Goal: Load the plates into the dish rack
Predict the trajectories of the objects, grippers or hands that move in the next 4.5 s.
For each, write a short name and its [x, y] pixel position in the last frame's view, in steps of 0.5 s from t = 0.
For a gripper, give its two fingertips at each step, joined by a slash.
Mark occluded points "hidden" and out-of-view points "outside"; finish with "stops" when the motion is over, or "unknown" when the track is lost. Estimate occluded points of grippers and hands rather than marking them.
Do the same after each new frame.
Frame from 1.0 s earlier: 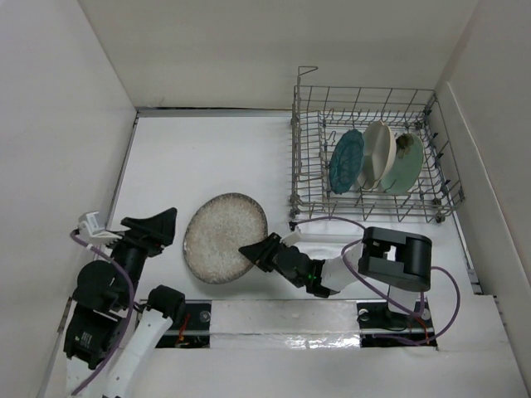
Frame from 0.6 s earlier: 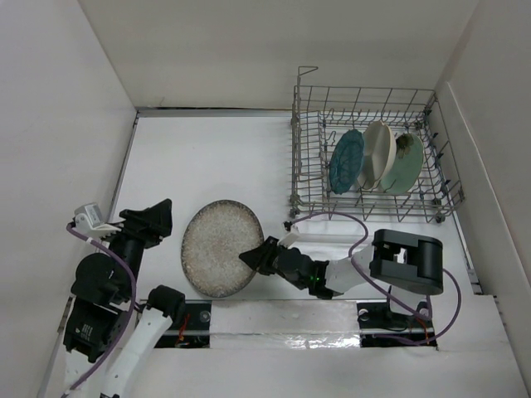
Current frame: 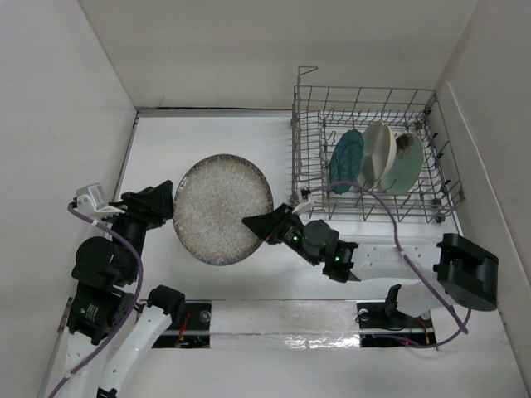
large speckled grey plate: [223, 210] [319, 114] [471, 70] [472, 75] [467, 116] [454, 138] [441, 160] [446, 158] stops
robot's left gripper: [152, 186]/[169, 180] [177, 179]/[184, 179] [205, 196]/[209, 197] [208, 203]/[214, 206] [203, 205]/[210, 207] [202, 206]/[210, 208] [201, 207]/[208, 209] [199, 206]/[210, 209] [198, 204]/[214, 207] [197, 191]/[216, 192]
robot's right gripper: [243, 219]/[245, 220] [334, 130]/[336, 132] [476, 89]/[478, 93] [484, 88]/[489, 89] [478, 120]/[483, 121] [467, 138]/[471, 139] [452, 160]/[456, 160] [463, 127]/[493, 135] [453, 94]/[453, 94] [329, 182]/[335, 176]

